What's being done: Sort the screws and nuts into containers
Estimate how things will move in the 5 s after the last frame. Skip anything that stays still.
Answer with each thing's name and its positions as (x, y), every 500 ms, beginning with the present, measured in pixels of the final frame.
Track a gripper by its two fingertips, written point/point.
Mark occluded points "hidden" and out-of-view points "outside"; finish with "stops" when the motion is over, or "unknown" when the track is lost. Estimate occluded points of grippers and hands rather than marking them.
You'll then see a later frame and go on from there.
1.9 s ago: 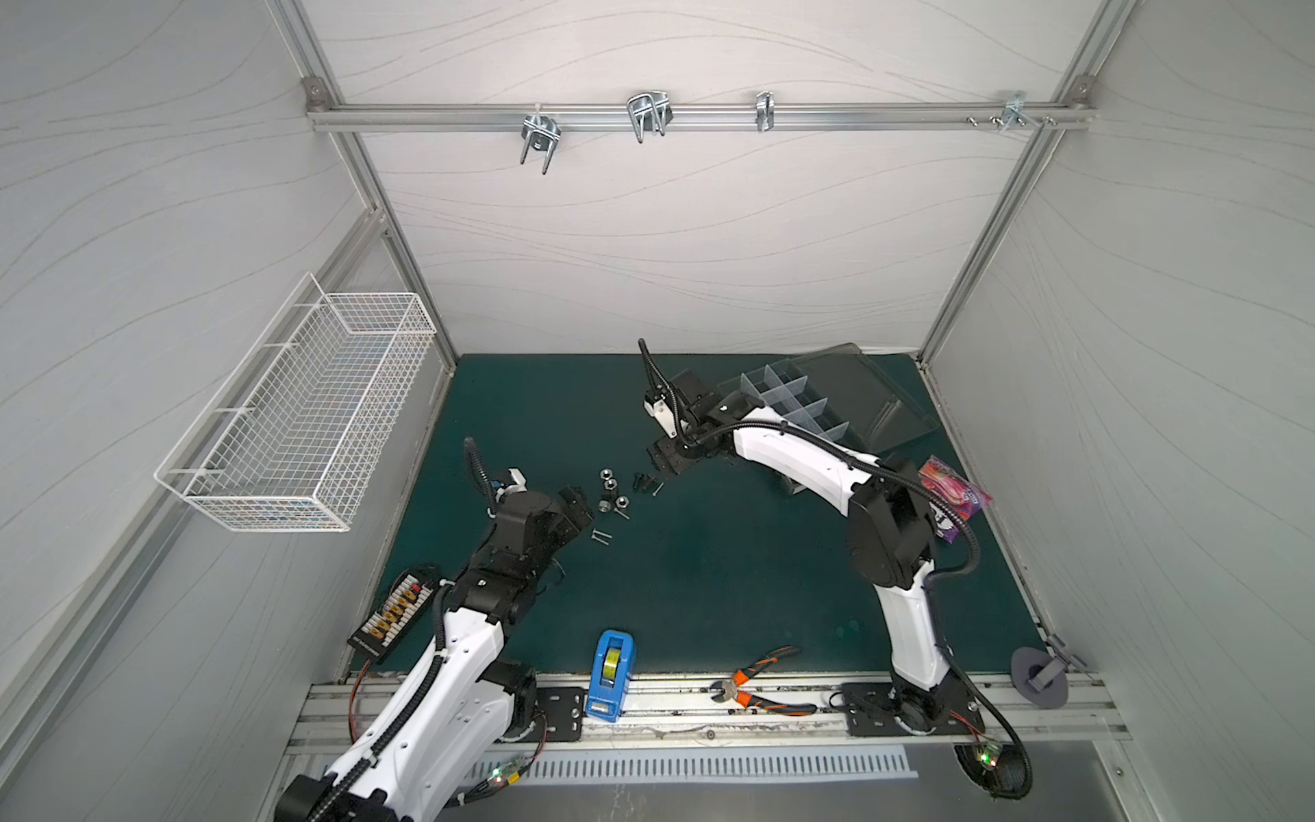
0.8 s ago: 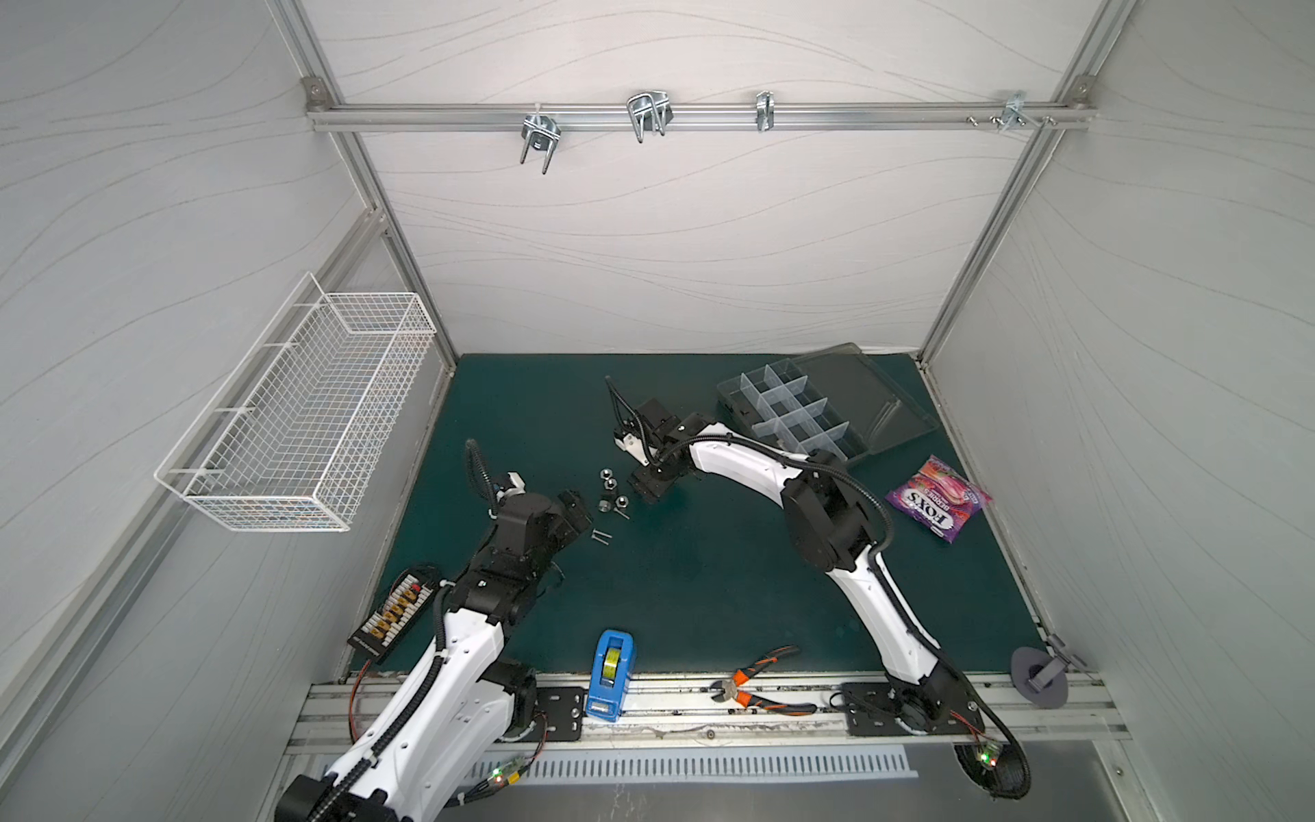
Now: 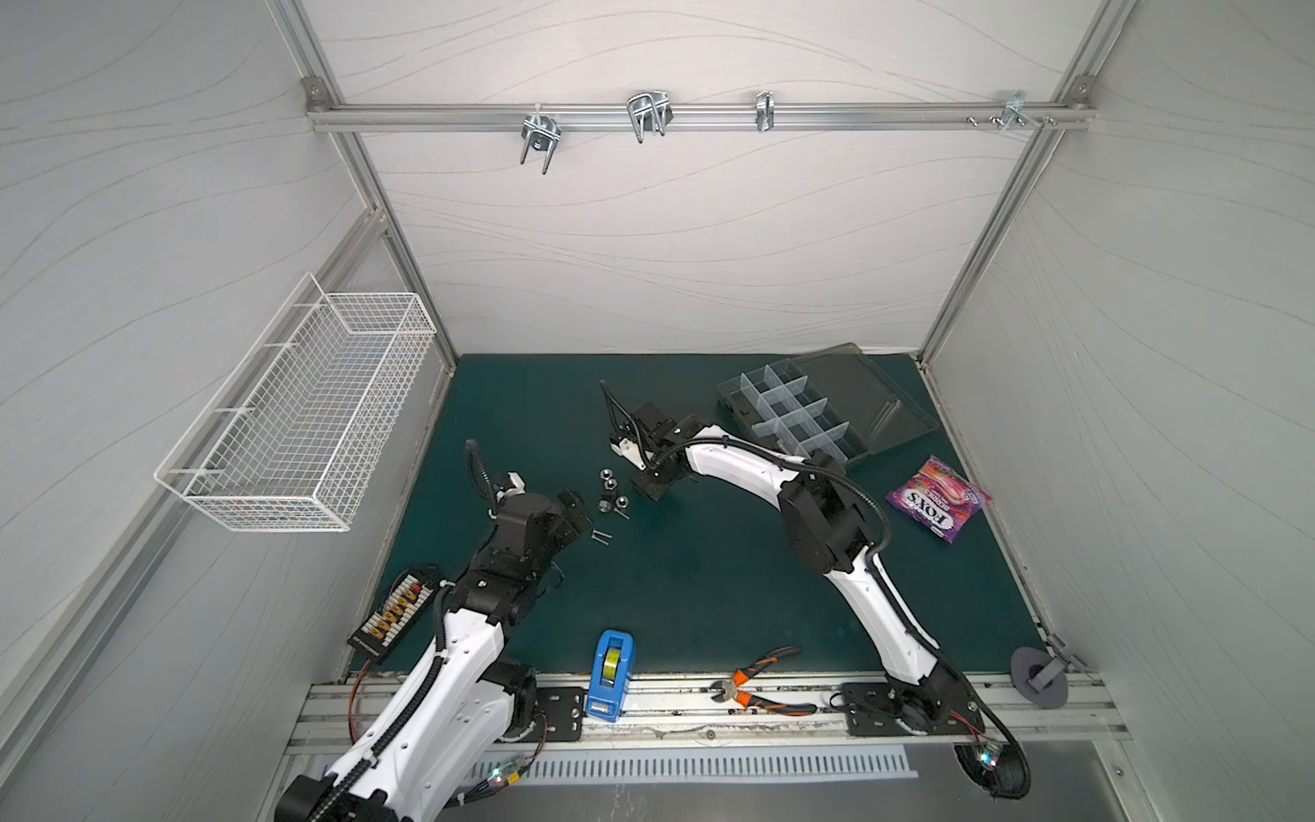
right gripper: (651, 489)/(645, 483) (651, 489)/(645, 483) (657, 479)/(651, 473) (729, 424)/(724, 417) (752, 407)/(748, 401) (756, 405)/(752, 399) (755, 408)/(749, 400) (755, 406)/(747, 397) (732, 413)/(723, 404) (681, 447)/(670, 437) (651, 475)/(641, 465)

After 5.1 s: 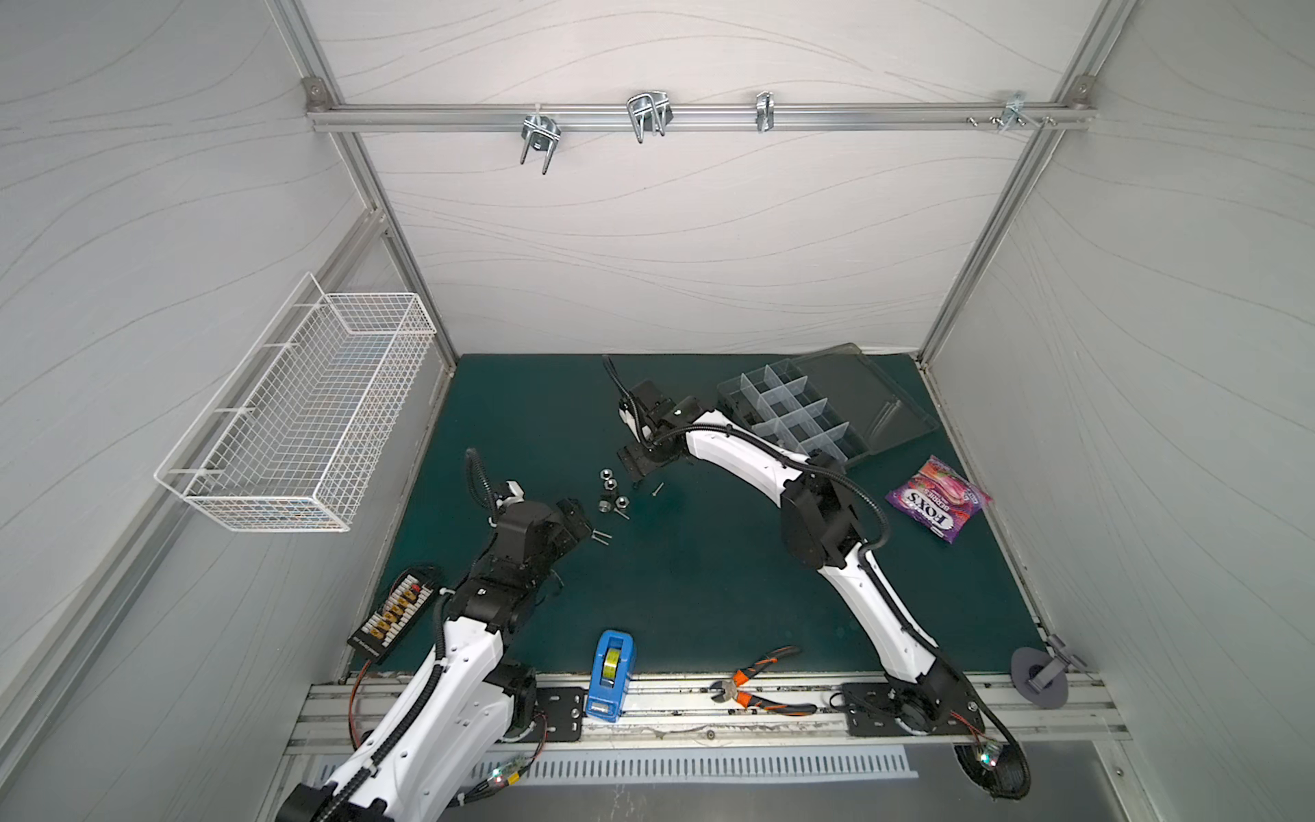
right gripper: (645, 481)/(635, 471) (641, 485)/(631, 475) (641, 487)/(632, 477) (641, 486)/(634, 479) (643, 485)/(637, 479) (648, 484)/(642, 478) (653, 483)/(647, 477) (699, 426)/(693, 420) (743, 403)/(738, 397) (753, 402)/(749, 396) (755, 406)/(749, 397)

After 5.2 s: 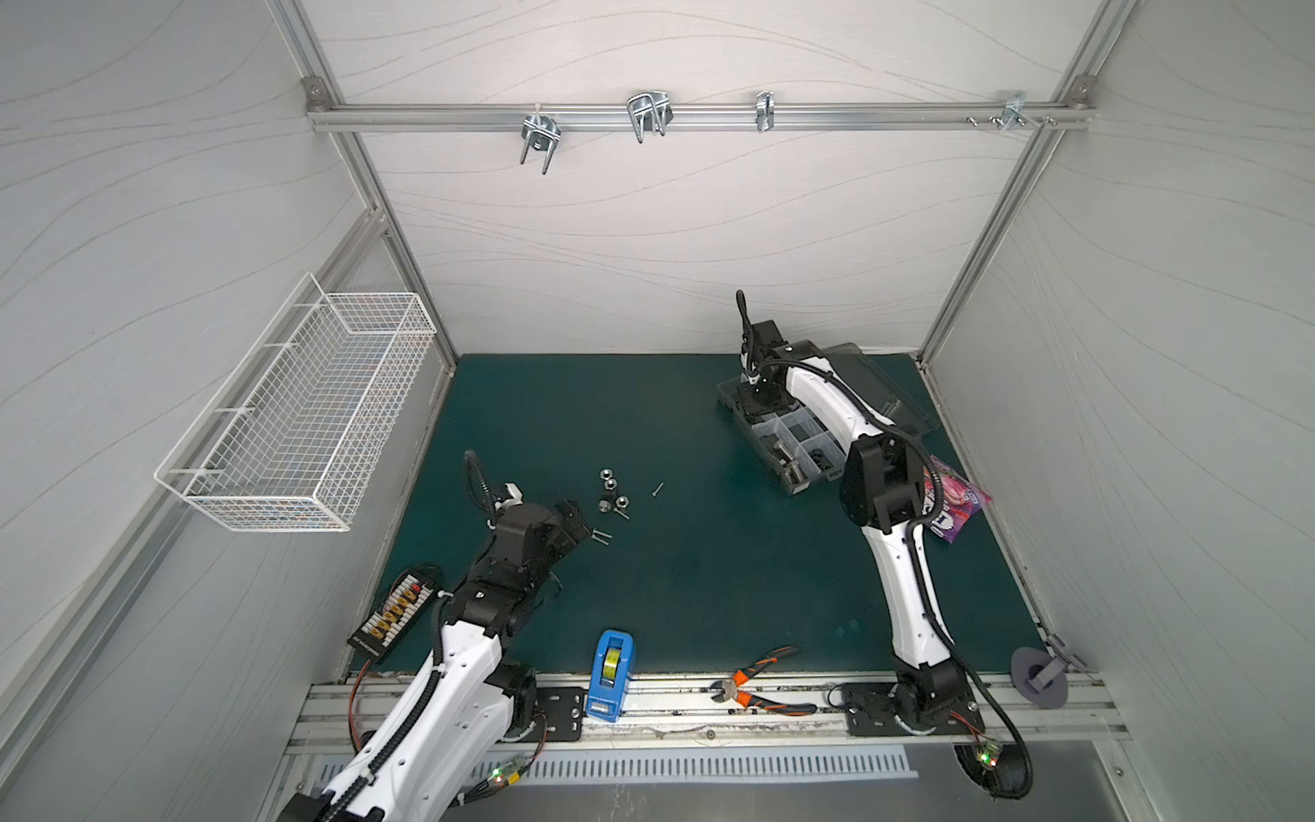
right gripper: (756, 407)/(748, 397) (749, 410)/(740, 400) (710, 431)/(700, 421) (664, 468)/(653, 458) (627, 491)/(616, 481) stops

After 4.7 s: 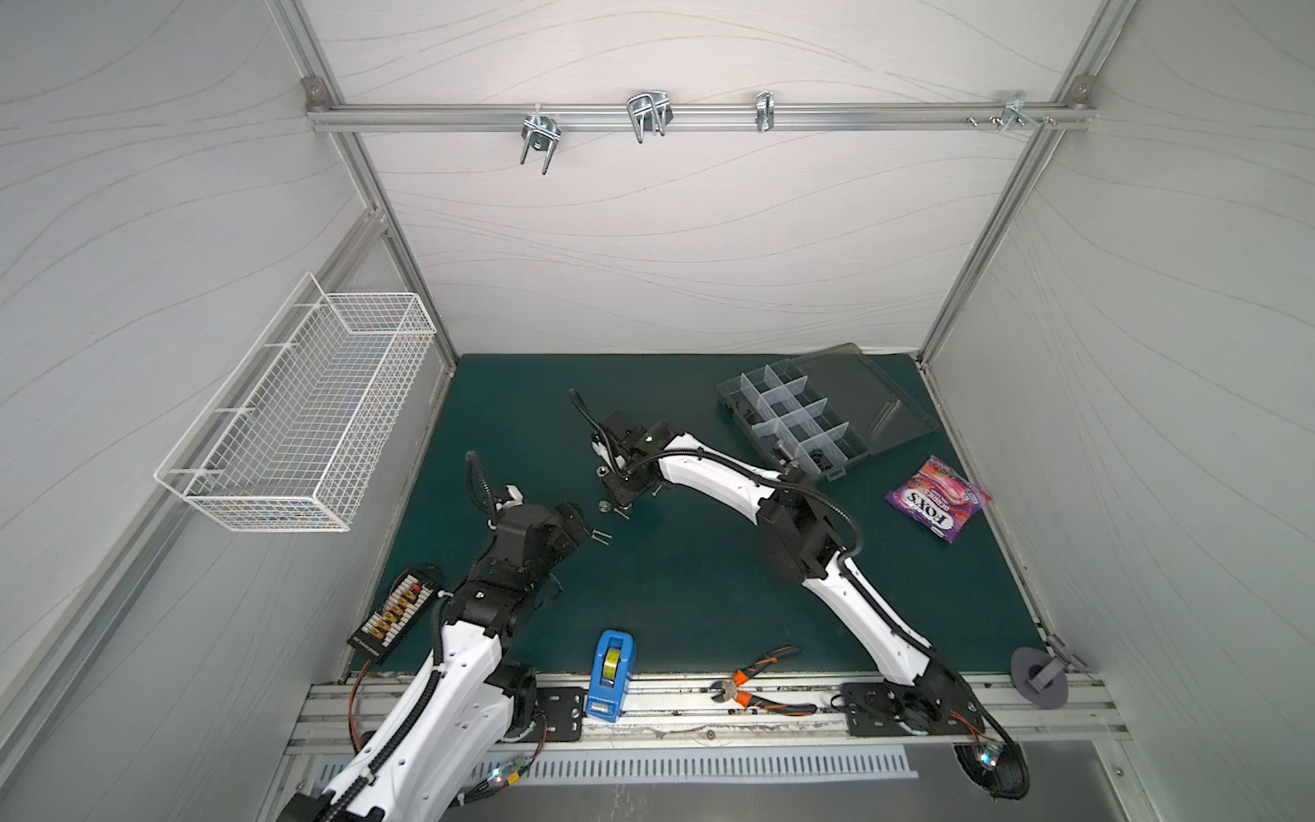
right gripper: (621, 497)/(614, 491) (623, 497)/(617, 491) (627, 497)/(621, 491) (657, 468)/(651, 462) (712, 426)/(707, 420) (755, 400)/(750, 394) (756, 405)/(752, 398) (760, 405)/(752, 397) (753, 416)/(742, 408) (685, 468)/(673, 460) (660, 490)/(647, 482)

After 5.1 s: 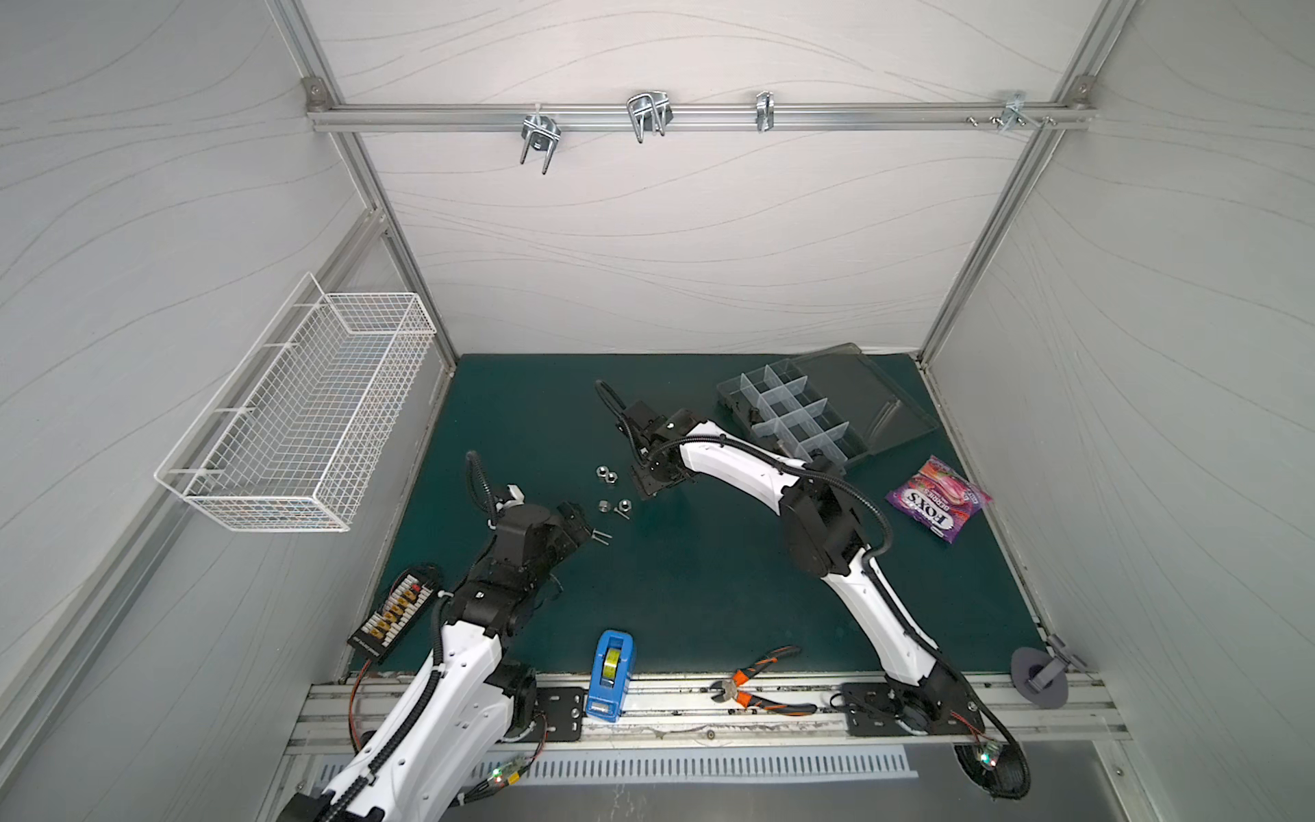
right gripper: (657, 493)/(645, 485) (660, 495)/(647, 487) (664, 495)/(652, 487) (664, 495)/(656, 490) (664, 495)/(660, 491) (673, 489)/(669, 485) (710, 464)/(706, 460) (769, 426)/(764, 422) (802, 413)/(798, 409) (804, 422)/(799, 417) (803, 425)/(793, 418)

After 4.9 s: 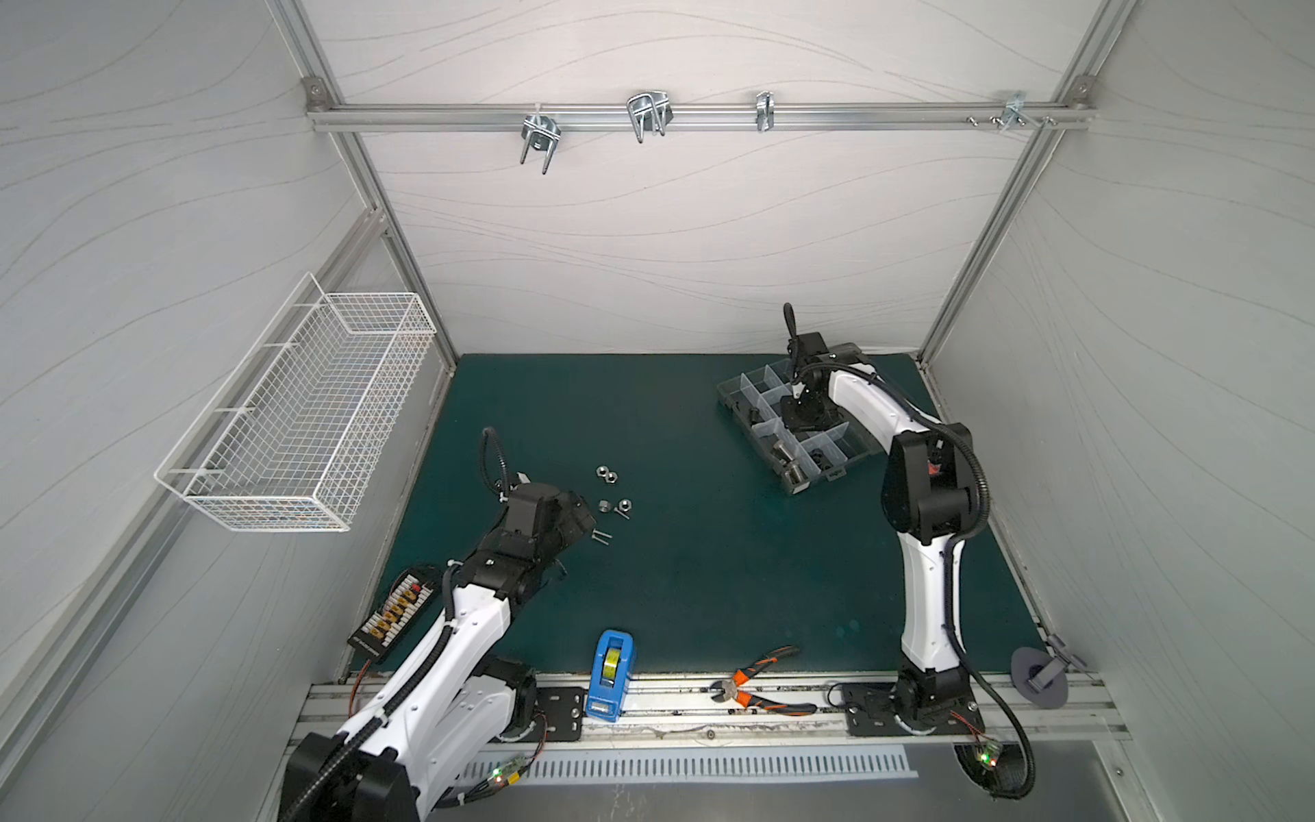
left gripper: (575, 516)/(588, 528) (583, 517)/(595, 528) (588, 522)/(599, 533) (591, 529)/(600, 541) (597, 530)/(598, 544) (600, 532)/(598, 543) (600, 534)/(598, 541) (600, 534)/(598, 540) (615, 506)/(616, 511) (681, 450)/(685, 454) (745, 417)/(750, 421)
right gripper: (808, 423)/(797, 417) (784, 432)/(775, 423) (774, 437)/(766, 427) (773, 439)/(765, 429) (773, 440)/(764, 429) (774, 438)/(766, 428) (776, 436)/(768, 426) (777, 436)/(768, 425) (793, 444)/(788, 432) (822, 456)/(821, 443) (842, 466)/(844, 454)

